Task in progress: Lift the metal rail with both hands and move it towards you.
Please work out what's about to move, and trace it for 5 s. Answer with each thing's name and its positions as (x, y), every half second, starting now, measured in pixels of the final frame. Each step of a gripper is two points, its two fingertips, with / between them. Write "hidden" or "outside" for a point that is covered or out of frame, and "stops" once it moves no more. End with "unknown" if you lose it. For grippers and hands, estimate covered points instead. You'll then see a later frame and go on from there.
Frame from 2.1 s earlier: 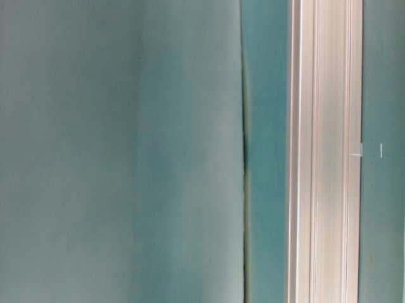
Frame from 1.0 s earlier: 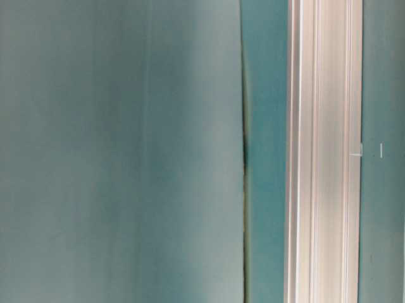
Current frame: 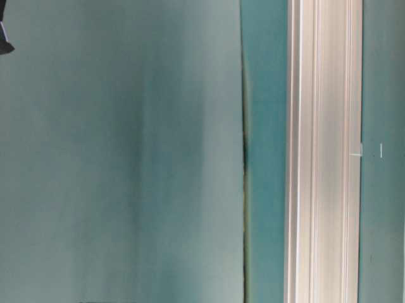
silver metal rail: (324, 153) (324, 153) (324, 153) (324, 153) (324, 153) (324, 153) (324, 153) (323, 153) (265, 152) (161, 151) (73, 150)
left gripper: outside (196, 302)/(200, 302) (251, 300)/(265, 302) (295, 293)/(319, 302) (320, 287)/(352, 301) (327, 284)/(363, 300) (330, 284)/(361, 295) (332, 283)/(360, 292) (281, 290)/(301, 297) (214, 299)/(221, 302) outside
right gripper: outside (194, 0)/(197, 0) (246, 1)/(259, 0) (295, 6)/(320, 0) (322, 7)/(354, 0) (328, 7)/(363, 0) (332, 5)/(362, 0) (333, 3)/(361, 0) (284, 2)/(304, 0) (218, 0)/(228, 0) outside

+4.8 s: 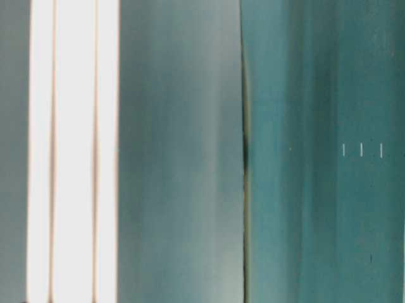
silver metal rail: (73, 150) hidden hidden hidden (128, 137) (218, 143) (287, 148) (329, 151) (348, 155) (354, 155) (360, 152)
left gripper: outside outside outside outside (171, 302)/(181, 302) (252, 302)/(268, 302) (313, 302)/(335, 302) (348, 302)/(375, 302) (362, 302)/(391, 302) (367, 302)/(397, 302) (370, 302)/(401, 302)

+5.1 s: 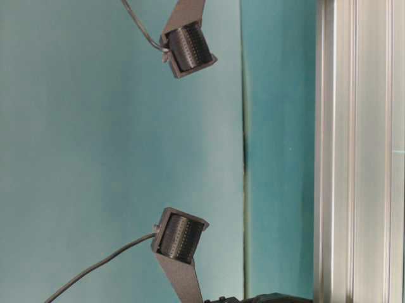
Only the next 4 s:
left gripper: (371, 302)/(402, 302) (371, 302)/(402, 302) (370, 302)/(402, 302) (366, 302)/(404, 302) (359, 300)/(404, 302) (355, 300)/(403, 302) outside outside outside

